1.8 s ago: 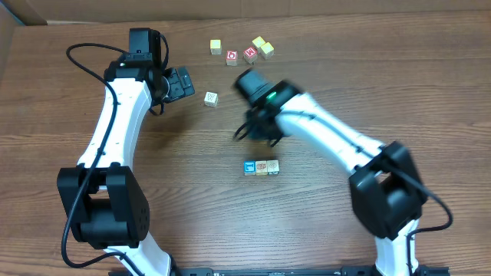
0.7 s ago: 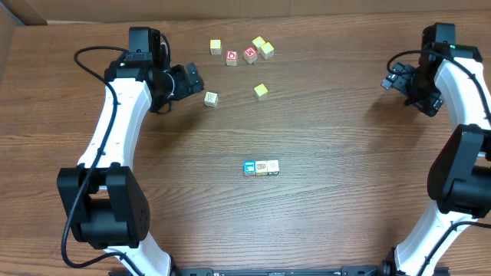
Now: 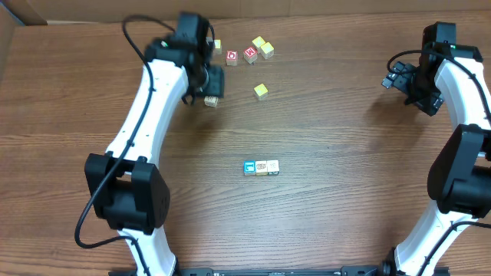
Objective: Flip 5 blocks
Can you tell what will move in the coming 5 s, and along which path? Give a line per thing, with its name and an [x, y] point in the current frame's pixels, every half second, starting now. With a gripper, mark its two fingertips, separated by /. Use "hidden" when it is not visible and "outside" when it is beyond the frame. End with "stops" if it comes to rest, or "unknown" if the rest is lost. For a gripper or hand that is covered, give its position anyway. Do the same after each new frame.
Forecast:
white W block: [211, 99] [211, 99] [211, 99] [210, 97] [208, 95] [205, 119] [212, 146] [230, 167] [238, 174] [239, 175] hidden
robot's left gripper: [196, 88]/[219, 88] [198, 95]/[220, 96] [203, 95]/[219, 96] [207, 99]/[216, 99] [204, 92]/[212, 92] [200, 112]/[211, 112] [211, 143]/[220, 141] [222, 168]/[231, 166] [224, 169]/[235, 167] [229, 166]/[229, 166] [236, 189]/[236, 189]

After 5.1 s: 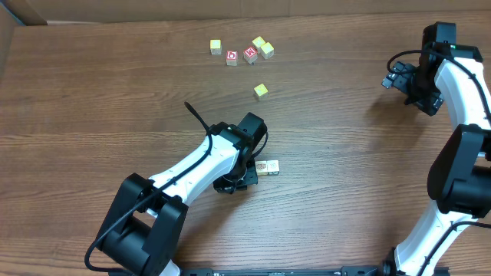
robot's left gripper: [237, 188]/[237, 188] [235, 183]/[235, 183] [235, 181]/[235, 181] [227, 169]/[227, 169] [223, 170]/[224, 170] [227, 168]/[228, 168] [225, 168]/[225, 168] [224, 82]/[249, 77] [246, 85]/[269, 85] [255, 85]/[273, 88] [241, 98]/[251, 101]

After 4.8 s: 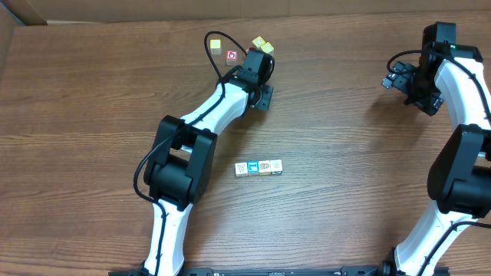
robot's left gripper: [251, 95]/[260, 98] [225, 107]/[241, 111] [195, 122]/[219, 121] [200, 122]/[219, 120] [205, 122]/[221, 122] [209, 120]/[218, 120] [208, 124]/[215, 124] [196, 139]/[203, 138] [215, 168]/[222, 166] [218, 174]/[226, 172] [214, 172]/[226, 170]

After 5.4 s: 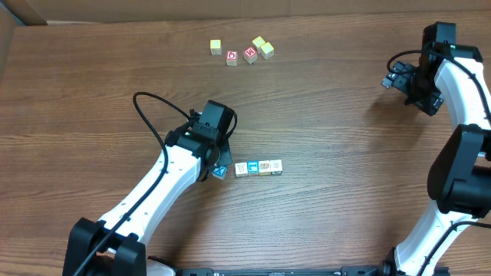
block with yellow and blue X faces: [219, 172] [222, 172] [226, 171] [231, 170] stops
robot's left gripper: [211, 157]/[211, 157] [209, 172]/[209, 172] [213, 171]/[213, 171] [219, 167]/[220, 166] [218, 167]/[219, 167] [208, 148]/[208, 148] [207, 153]/[207, 153] [204, 169]/[204, 169] [206, 170]/[206, 170] [209, 169]/[209, 169] [211, 172]/[211, 171]
robot's right gripper: [388, 87]/[419, 106] [388, 87]/[419, 106] [388, 87]/[419, 106] [388, 87]/[419, 106] [388, 87]/[419, 106] [385, 86]/[415, 106] [365, 118]/[365, 118] [308, 142]/[308, 142] [305, 160]/[305, 160] [294, 164]/[295, 164] [290, 165]/[290, 165]

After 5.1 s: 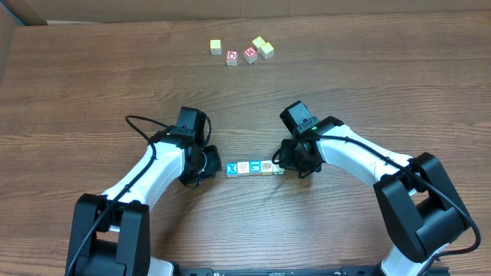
blue L block: [255, 167] [254, 167] [254, 167] [253, 167] [253, 167] [252, 165] [251, 164] [250, 162] [249, 161] [248, 159] [243, 163]
cream picture block with yellow side: [266, 167] [266, 167] [265, 167] [265, 167] [265, 167] [263, 167] [262, 167] [260, 167] [259, 167] [257, 167] [252, 171]
white picture block: [278, 167] [278, 167] [277, 167] [276, 167] [276, 167] [274, 169] [272, 171] [270, 172] [269, 173] [267, 174] [260, 180]
white W block: [243, 169] [243, 169] [242, 169] [242, 169] [241, 168] [240, 165] [239, 162] [239, 159] [238, 156] stops
block with yellow and blue X faces: [232, 169] [231, 169] [231, 169] [230, 169] [230, 168] [229, 163] [228, 160] [228, 156] [228, 153] [228, 149] [228, 146]
robot's left gripper: [212, 172]/[212, 172] [215, 172]/[215, 172] [215, 174]/[215, 174] [219, 170]/[219, 170] [221, 168]/[221, 168] [220, 162]/[220, 162] [219, 155]/[219, 155] [218, 149]/[218, 149] [220, 147]/[220, 147] [221, 143]/[221, 143] [221, 141]/[221, 141]
robot's right gripper: [290, 165]/[290, 165] [289, 170]/[289, 170] [285, 170]/[285, 170] [284, 170]/[284, 170] [284, 170]/[284, 170] [282, 172]/[282, 172] [278, 175]/[278, 175] [275, 177]/[275, 177] [275, 178]/[275, 178] [273, 179]/[273, 179] [266, 186]/[266, 186]

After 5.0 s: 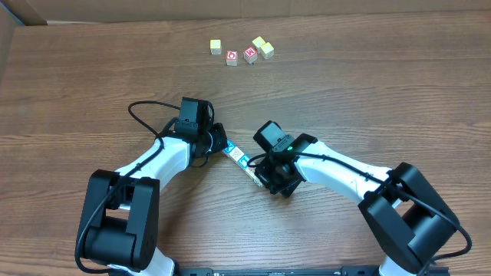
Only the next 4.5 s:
blue L block: [243, 163] [237, 164] [235, 164] [234, 164] hidden hidden hidden [230, 166] stops
cream picture block with yellow side: [252, 171] [242, 174] [239, 175] [237, 175] [234, 175] [231, 176] stops
white picture block: [260, 180] [247, 185] [243, 186] [242, 186] hidden hidden [229, 188] stops
robot's left gripper: [221, 141]/[221, 141] [221, 136]/[221, 136] [222, 135]/[222, 135] [222, 134]/[222, 134] [223, 132]/[223, 132] [223, 131]/[223, 131] [225, 133]/[226, 133] [219, 125]/[226, 123] [156, 142]/[182, 124] [158, 143]/[190, 132]
robot's right gripper: [266, 186]/[266, 186] [251, 192]/[251, 192] [246, 194]/[247, 194] [247, 193]/[247, 193] [241, 194]/[241, 194] [238, 195]/[238, 195] [242, 196]/[244, 198] [250, 195]/[250, 195] [287, 160]/[300, 164] [307, 143]/[339, 144]

